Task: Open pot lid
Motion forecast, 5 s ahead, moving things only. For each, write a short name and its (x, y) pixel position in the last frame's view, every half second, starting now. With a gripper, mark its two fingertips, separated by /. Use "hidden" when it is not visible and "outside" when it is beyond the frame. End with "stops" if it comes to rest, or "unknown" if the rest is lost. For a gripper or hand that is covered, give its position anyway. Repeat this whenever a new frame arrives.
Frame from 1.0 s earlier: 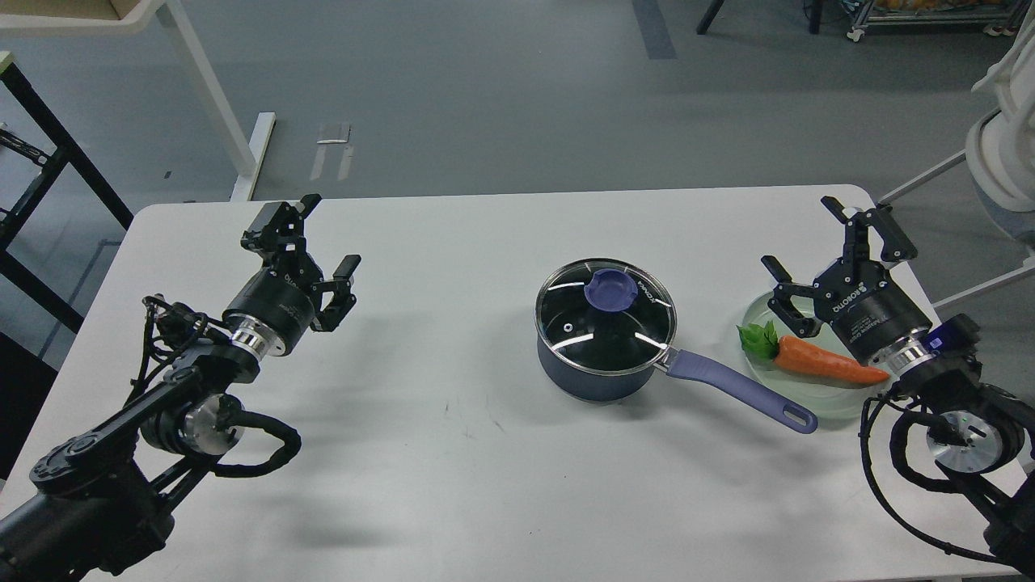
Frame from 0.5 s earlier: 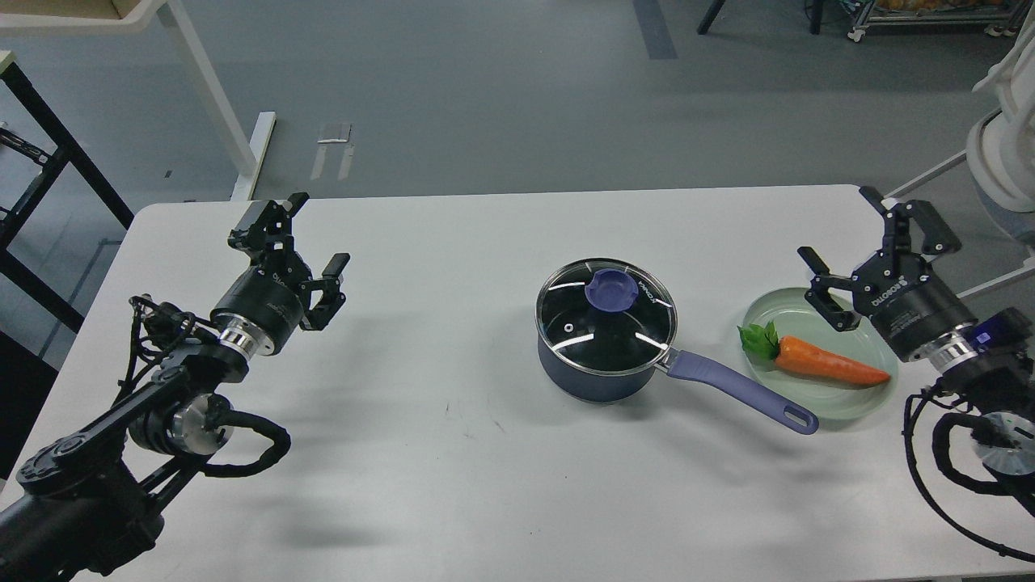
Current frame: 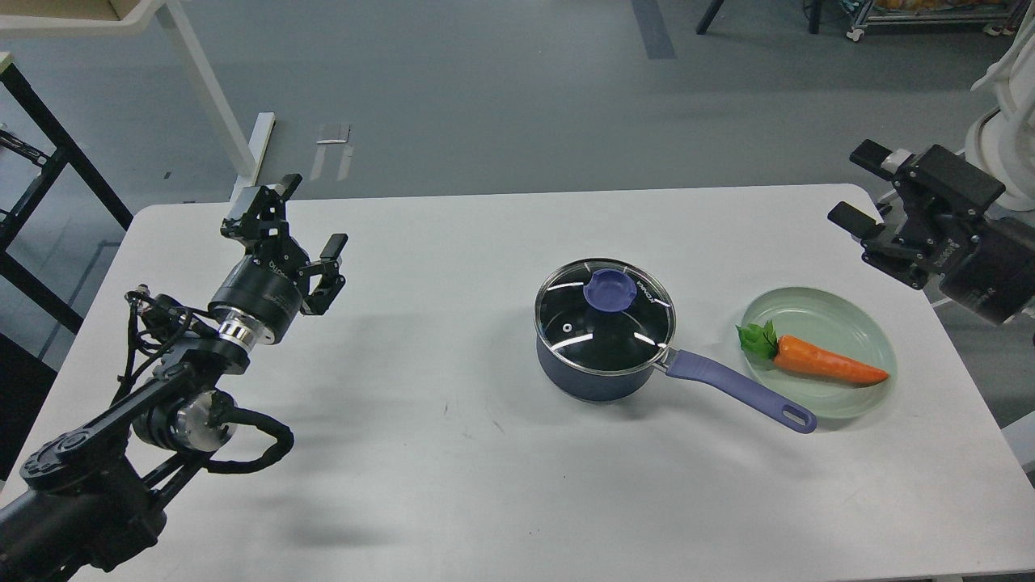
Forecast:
robot's left gripper: (297, 176)/(340, 231) (291, 167)/(335, 223) (298, 157)/(343, 214) (296, 154)/(342, 211) (307, 151)/(351, 210) (441, 175)/(435, 212) (587, 312)/(556, 254) (629, 301)/(604, 236) (637, 322)/(612, 259) (630, 331)/(605, 272) (635, 311)/(625, 290)
robot's right gripper: (850, 142)/(832, 196) (727, 261)/(769, 231) (720, 384)/(750, 334) (721, 418)/(740, 377) (728, 415)/(738, 391) stops

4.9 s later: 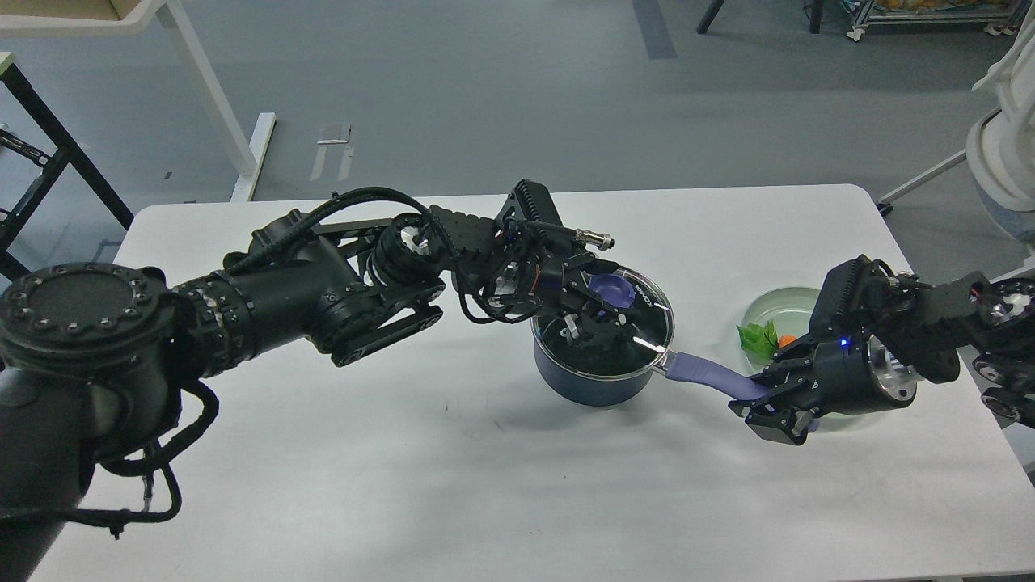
glass lid with blue knob: (603, 317) (595, 277) (451, 322) (307, 367) (253, 392) (249, 395) stops
robot's left gripper: (634, 314)/(623, 288) (629, 274)/(620, 252) (411, 257)/(400, 235) (283, 343)/(270, 323) (263, 384)/(247, 361) (263, 388)/(237, 351) (264, 386)/(226, 339) (296, 141)/(276, 180) (256, 125)/(293, 189) (262, 133)/(299, 197) (267, 137)/(304, 201)
robot's right gripper: (727, 410)/(736, 389) (726, 409)/(735, 389) (727, 408)/(736, 387) (727, 407)/(736, 387) (727, 407)/(736, 387) (727, 407)/(736, 387) (727, 406)/(736, 386) (727, 407)/(736, 387) (734, 414)/(750, 380) (744, 360)/(780, 317) (774, 137)/(772, 194)

